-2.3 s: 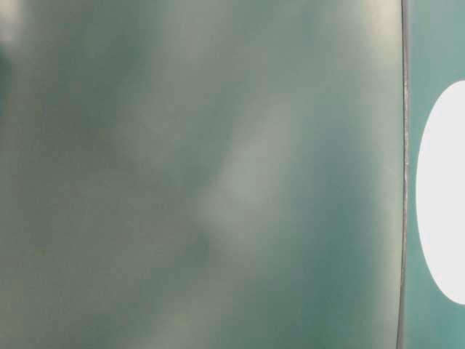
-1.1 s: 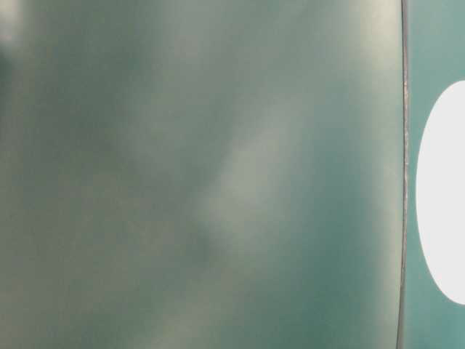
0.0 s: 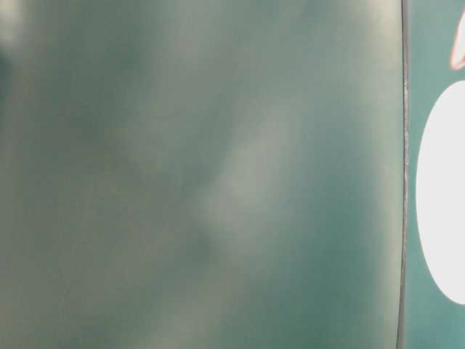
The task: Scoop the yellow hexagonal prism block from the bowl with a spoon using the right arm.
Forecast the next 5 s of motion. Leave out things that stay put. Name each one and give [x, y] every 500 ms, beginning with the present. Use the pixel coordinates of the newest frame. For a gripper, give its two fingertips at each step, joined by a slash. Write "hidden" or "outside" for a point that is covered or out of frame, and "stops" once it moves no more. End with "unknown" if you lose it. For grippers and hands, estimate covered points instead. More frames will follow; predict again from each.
red plastic spoon: [462, 33] [437, 52] [412, 72] [398, 87] [422, 88] [434, 95] [452, 108] [455, 131] [434, 161] [397, 186] [368, 150]
robot's right gripper: outside outside [339, 20]/[339, 37] [371, 64]/[371, 76] [393, 69]/[387, 80] [411, 78]/[403, 88] [434, 99]/[423, 107] [437, 132]/[425, 136] [424, 159]/[412, 160] [379, 181]/[370, 180] [331, 140]/[326, 146]

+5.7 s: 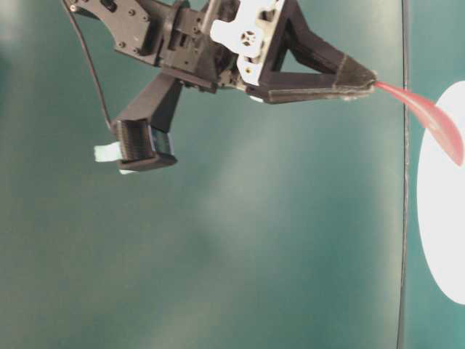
red plastic spoon: [400, 96] [436, 100] [451, 125] [451, 150] [417, 177] [381, 161] [419, 122] [456, 102] [461, 134] [446, 180] [435, 195]
robot's right gripper: [372, 87]/[361, 98] [418, 98]/[403, 106] [434, 126]/[417, 130] [435, 149]/[417, 150] [406, 182]/[392, 180] [354, 152]/[346, 154] [391, 91]/[380, 98] [436, 102]/[420, 108] [447, 137]/[429, 139] [430, 183]/[414, 180] [411, 200]/[397, 195]

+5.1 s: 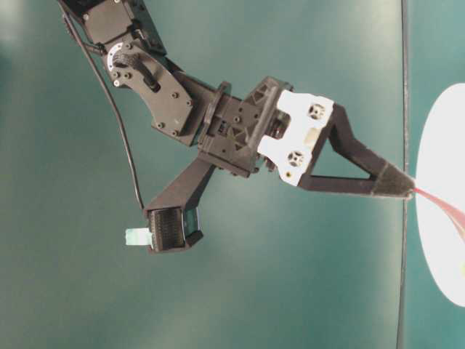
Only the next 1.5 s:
red plastic spoon: [432, 199] [368, 197] [304, 194] [204, 147]
yellow hexagonal prism block: [464, 270] [391, 266] [318, 262] [206, 188]
robot's right gripper: [409, 201]/[395, 197] [358, 201]/[348, 197] [287, 183]/[284, 181] [184, 112]/[190, 120]

